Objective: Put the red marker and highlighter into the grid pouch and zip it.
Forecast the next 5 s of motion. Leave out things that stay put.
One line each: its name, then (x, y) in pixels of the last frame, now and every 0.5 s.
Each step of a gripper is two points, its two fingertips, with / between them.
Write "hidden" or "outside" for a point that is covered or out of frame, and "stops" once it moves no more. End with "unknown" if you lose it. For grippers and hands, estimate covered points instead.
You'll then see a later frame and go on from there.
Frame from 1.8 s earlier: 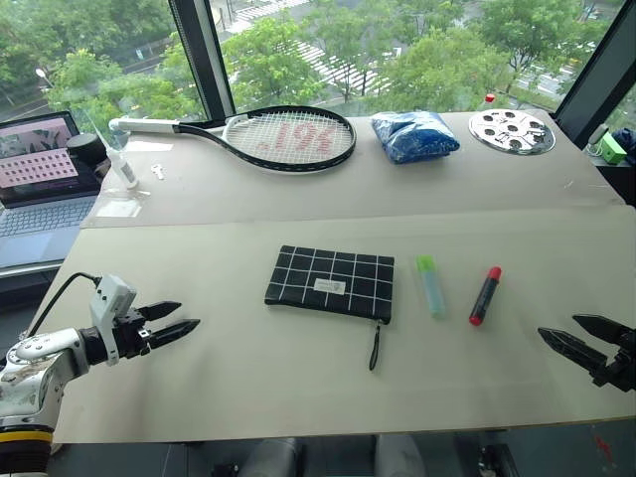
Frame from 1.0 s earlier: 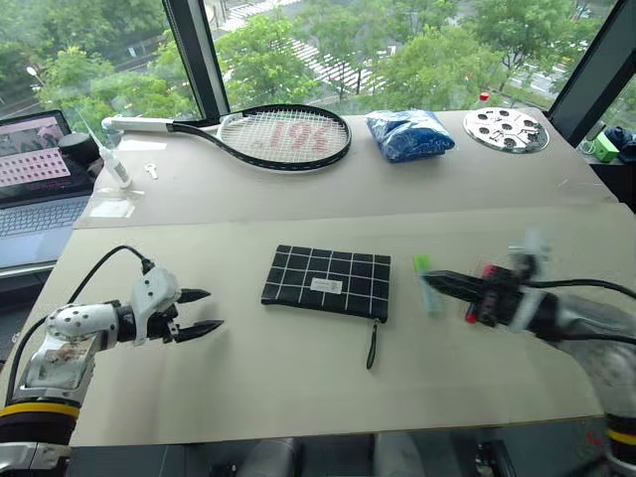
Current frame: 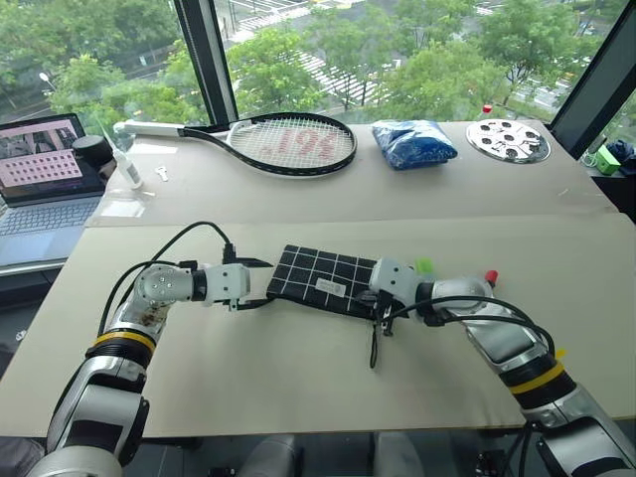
black grid pouch: (331, 284) (331, 282) (322, 263) (317, 246) (312, 228) (313, 228) (311, 231) (322, 232) (321, 230) (324, 229) (338, 227)
red and black marker: (485, 295) (479, 297) (475, 293) (475, 293) (475, 293) (473, 290) (468, 287) (466, 286) (466, 286) (469, 287) (475, 289)
green highlighter: (430, 286) (426, 287) (421, 282) (421, 282) (421, 282) (420, 281) (417, 280) (415, 279) (415, 279) (418, 280) (422, 281)
left gripper: (273, 265)/(274, 299) (283, 284)/(283, 288) (271, 276)/(271, 280) (273, 269)/(274, 273) (275, 262)/(276, 266) (279, 265)/(280, 269) (280, 266)/(281, 270) (282, 264)/(283, 268) (280, 265)/(281, 269) (285, 265)/(286, 269) (297, 262)/(298, 266)
right gripper: (352, 298)/(358, 294) (352, 301)/(359, 297) (372, 219)/(392, 204) (365, 231)/(386, 220) (359, 243)/(381, 235) (349, 240)/(366, 232) (342, 238)/(350, 234) (304, 262)/(308, 259) (313, 267)/(325, 252) (375, 268)/(395, 253) (443, 281)/(468, 276)

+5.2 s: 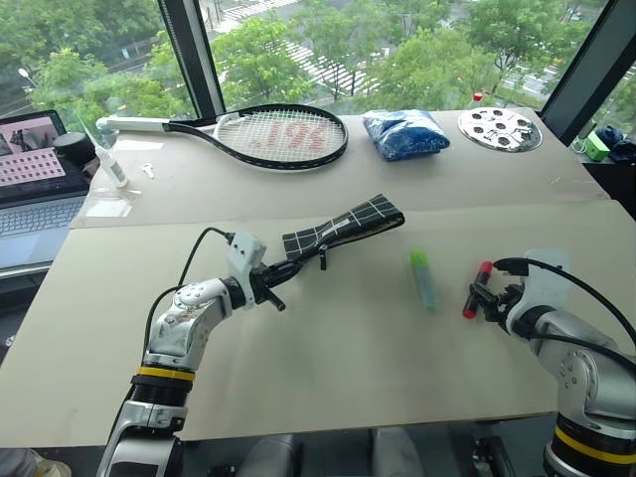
black grid pouch: (344, 227) (342, 229) (339, 231) (339, 235) (344, 240) (340, 237) stops
red and black marker: (477, 289) (490, 293) (491, 283) (450, 258) (395, 247) (378, 243) hidden hidden hidden hidden hidden
right gripper: (470, 286)/(498, 285) (464, 293)/(491, 287) (487, 289)/(496, 286) (452, 267)/(458, 261) (404, 254)/(405, 244) (381, 246)/(382, 236) (324, 263)/(323, 255) (359, 239)/(369, 212) (407, 261)/(430, 247) (417, 290)/(437, 280) (419, 287)/(432, 279)

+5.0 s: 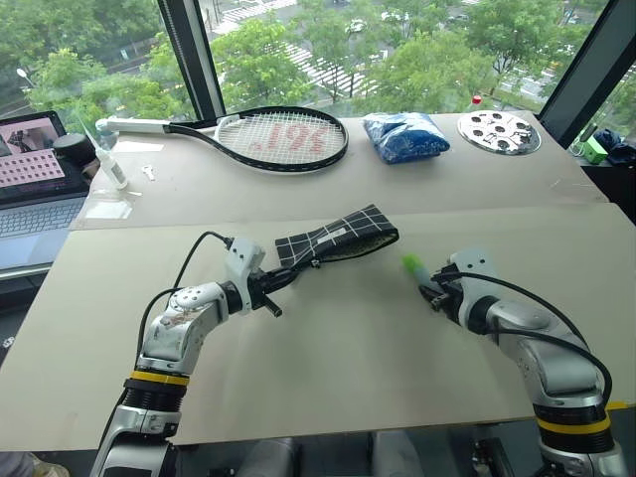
green highlighter: (425, 279) (397, 260) (389, 255) (369, 259) hidden hidden hidden hidden hidden hidden hidden
right gripper: (419, 287)/(432, 279) (400, 274)/(411, 257) (391, 267)/(400, 250) (366, 262)/(368, 251) (326, 255)/(327, 245) (323, 262)/(330, 246) (337, 266)/(349, 231) (357, 307)/(369, 283) (314, 276)/(332, 257) (348, 271)/(362, 257) (382, 266)/(392, 257)

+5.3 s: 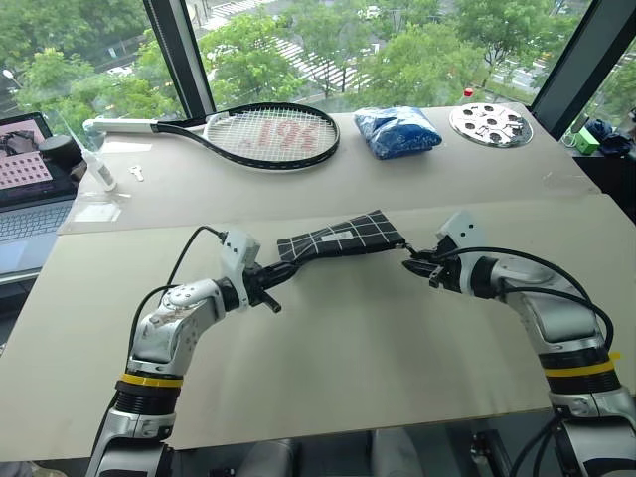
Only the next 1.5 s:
black grid pouch: (343, 238) (360, 250) (372, 265) (371, 270)
left gripper: (297, 264)/(298, 268) (312, 271)/(312, 275) (324, 272)/(333, 285) (317, 251)/(339, 280)
right gripper: (402, 262)/(410, 256) (441, 286)/(457, 271) (475, 301)/(491, 284) (477, 293)/(495, 276)

